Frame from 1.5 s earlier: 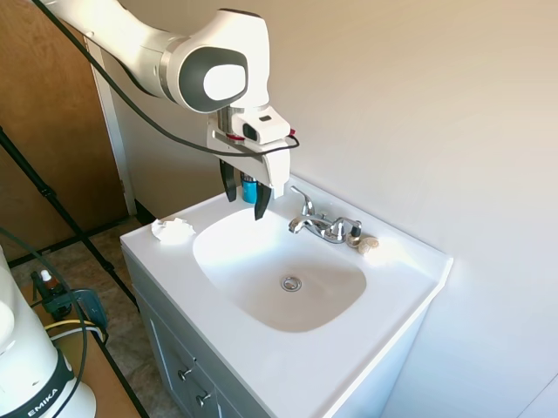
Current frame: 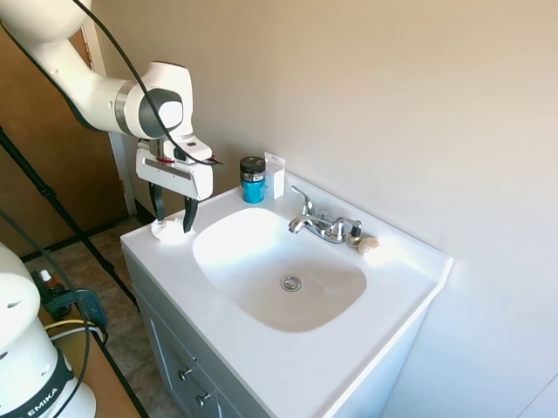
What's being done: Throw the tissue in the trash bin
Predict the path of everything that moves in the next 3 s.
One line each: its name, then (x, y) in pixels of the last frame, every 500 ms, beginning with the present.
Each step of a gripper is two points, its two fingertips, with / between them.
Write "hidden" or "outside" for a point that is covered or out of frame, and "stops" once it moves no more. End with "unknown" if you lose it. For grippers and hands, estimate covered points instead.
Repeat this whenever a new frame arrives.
crumpled white tissue: (173, 230) (173, 230) (173, 230) (175, 229) (175, 212) (163, 183) hidden
robot gripper: (160, 220)/(186, 233) (161, 224)/(182, 235) (161, 228)/(178, 237) (167, 227)/(174, 232) (169, 209)/(173, 212) (158, 182)/(162, 185) (159, 191)/(164, 193)

